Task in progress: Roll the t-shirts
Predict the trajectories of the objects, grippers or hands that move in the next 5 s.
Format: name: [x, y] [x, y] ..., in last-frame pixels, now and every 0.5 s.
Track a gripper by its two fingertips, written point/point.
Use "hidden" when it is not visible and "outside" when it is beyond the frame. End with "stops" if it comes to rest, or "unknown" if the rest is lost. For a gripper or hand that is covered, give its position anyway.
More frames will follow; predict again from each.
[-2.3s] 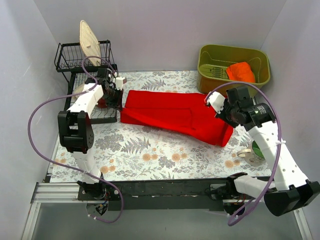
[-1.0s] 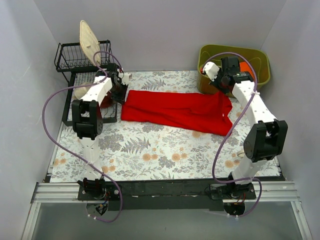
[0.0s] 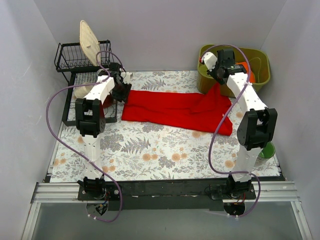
red t-shirt: [181, 110] [180, 111] [180, 111] [180, 111] [179, 120] [176, 134] stops
robot's left gripper: [122, 102]/[127, 103] [127, 106]/[132, 107] [126, 117]/[130, 118] [126, 117]/[127, 117] [123, 128]/[124, 129] [116, 152]/[120, 156] [137, 119]/[142, 123] [142, 118]/[147, 122] [138, 119]/[144, 123] stops
robot's right gripper: [221, 80]/[224, 78] [220, 100]/[227, 93] [221, 134]/[226, 126] [226, 136]/[230, 130] [233, 140]/[233, 139] [236, 145]/[238, 140] [222, 115]/[225, 111] [206, 133]/[207, 129] [208, 129]/[209, 125] [210, 131]/[210, 127] [204, 119]/[204, 119]

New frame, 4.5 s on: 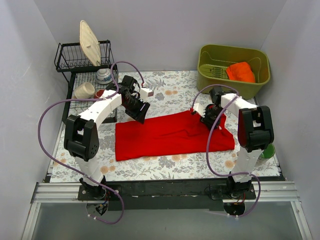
red t-shirt: [176, 134] [176, 134] [177, 133] [177, 133] [177, 133] [176, 134] [173, 134] [166, 132] [161, 131] stops
robot's left gripper: [138, 119]/[144, 123] [137, 119]/[143, 123] [137, 120]/[143, 124] [136, 121]/[142, 125] [128, 143]/[129, 144] [121, 151]/[122, 152] [115, 155]/[116, 156] [107, 161]/[108, 162] [107, 146]/[109, 148] [111, 149]/[112, 150] [109, 159]/[110, 160]
robot's right gripper: [210, 130]/[210, 127] [204, 118]/[204, 118] [194, 106]/[194, 106] [193, 108]/[195, 102] [211, 108]/[215, 104] [205, 111]/[208, 107] [203, 110]/[203, 110] [190, 104]/[190, 104] [189, 96]/[193, 91] [206, 123]/[207, 122] [215, 126]/[216, 124]

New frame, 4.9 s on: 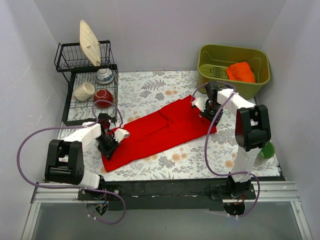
red t-shirt: [161, 131] [161, 131] [159, 131] [154, 129] [150, 128] [149, 127] [148, 126] [145, 125] [150, 128] stops
robot's left gripper: [109, 159]/[110, 160] [109, 159]/[110, 160] [108, 159]/[108, 160] [103, 158]/[104, 159] [101, 151]/[104, 154] [118, 147]/[119, 148] [119, 160]/[120, 160] [124, 161]/[124, 162] [156, 162]/[156, 163] [156, 139]/[157, 139] [149, 161]/[149, 162]
robot's right gripper: [215, 125]/[216, 124] [211, 119]/[212, 118] [213, 132]/[213, 132] [212, 128]/[212, 127] [196, 101]/[196, 100] [195, 97]/[197, 94] [189, 107]/[189, 105] [181, 100]/[182, 98] [177, 90]/[179, 87] [183, 72]/[184, 69] [179, 87]/[179, 87]

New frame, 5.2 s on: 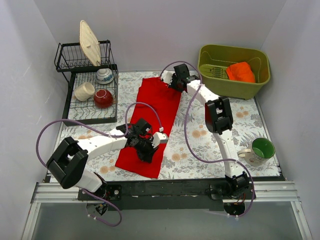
red t-shirt: [150, 128] [154, 126] [158, 125] [158, 125] [158, 125] [158, 125] [158, 125] [158, 125] [158, 123] [158, 121] [158, 114]
robot's left gripper: [151, 162]/[151, 163] [167, 164]/[167, 164] [167, 140]/[172, 149] [134, 126]/[144, 125] [130, 164]/[138, 161] [132, 167]/[138, 164] [134, 168]/[138, 166] [135, 168]/[137, 167] [137, 165]/[138, 165] [137, 159]/[138, 159] [138, 144]/[139, 144]
robot's right gripper: [178, 87]/[178, 87] [176, 80]/[176, 80] [184, 68]/[190, 60] [183, 107]/[192, 99] [182, 164]/[189, 164] [176, 167]/[183, 168] [174, 170]/[178, 172] [173, 170]/[176, 171] [178, 169]/[178, 169] [179, 157]/[179, 157] [178, 143]/[178, 143]

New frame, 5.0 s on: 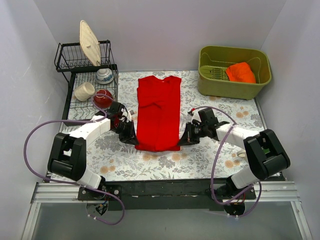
robot's left gripper: [138, 144]/[139, 144] [136, 140]/[138, 139] [139, 129]/[142, 129] [143, 144]/[144, 145] [144, 141]/[144, 142] [142, 121]/[146, 126] [142, 138]/[143, 148] [144, 148]/[144, 150] [150, 146]/[150, 147] [150, 145]/[150, 145] [149, 142]/[149, 142]
robot's right gripper: [178, 144]/[178, 144] [177, 139]/[177, 139] [181, 118]/[184, 116] [171, 136]/[171, 134] [168, 140]/[169, 139] [173, 120]/[175, 117] [177, 126]/[182, 118] [181, 142]/[184, 131] [173, 152]/[173, 140] [170, 150]/[171, 137] [167, 149]/[168, 137]

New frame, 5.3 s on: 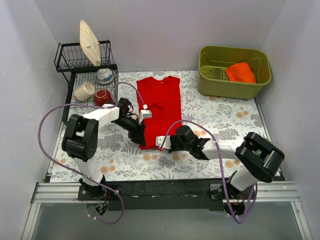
robot's left gripper: [145, 142]/[146, 146] [145, 138]/[148, 149] [148, 142]/[149, 153] [146, 140]/[146, 141] [144, 150]/[144, 152] [143, 143]/[144, 144] [143, 133]/[143, 134] [139, 131]/[140, 133] [139, 123]/[142, 134] [147, 132]/[148, 143] [149, 138]/[149, 140]
robot's right gripper: [168, 141]/[168, 139] [168, 142]/[168, 141] [168, 140]/[168, 139] [170, 143]/[171, 142] [176, 148]/[176, 147] [178, 138]/[178, 138] [176, 130]/[176, 130] [177, 131]/[176, 128] [184, 126]/[185, 115] [186, 130]/[189, 116] [183, 139]/[184, 125]

